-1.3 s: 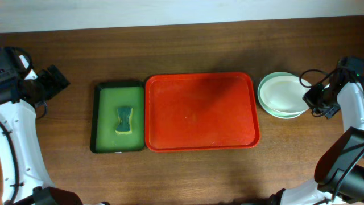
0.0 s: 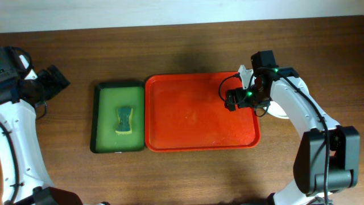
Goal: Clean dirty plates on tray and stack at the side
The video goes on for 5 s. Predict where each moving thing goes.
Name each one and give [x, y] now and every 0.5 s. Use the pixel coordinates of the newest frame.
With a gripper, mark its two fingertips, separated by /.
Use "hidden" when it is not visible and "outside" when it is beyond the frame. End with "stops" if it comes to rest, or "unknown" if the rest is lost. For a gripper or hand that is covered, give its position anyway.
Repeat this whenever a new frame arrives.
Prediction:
robot's left gripper: [38, 99]/[63, 79] [38, 99]/[63, 79] [38, 99]/[63, 79] [38, 99]/[63, 79] [38, 99]/[63, 79] [38, 99]/[63, 79] [38, 99]/[63, 79] [38, 99]/[63, 79] [18, 95]/[50, 73] [37, 130]/[77, 115] [36, 143]/[78, 139]
robot's right gripper: [225, 106]/[249, 103] [225, 106]/[248, 103] [237, 104]/[268, 88] [255, 133]/[294, 113] [247, 123]/[280, 110] [241, 128]/[270, 119] stops

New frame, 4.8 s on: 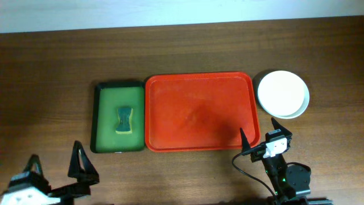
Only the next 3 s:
robot's left gripper: [36, 152]/[76, 139] [68, 123]/[104, 124] [94, 131]/[123, 129] stops

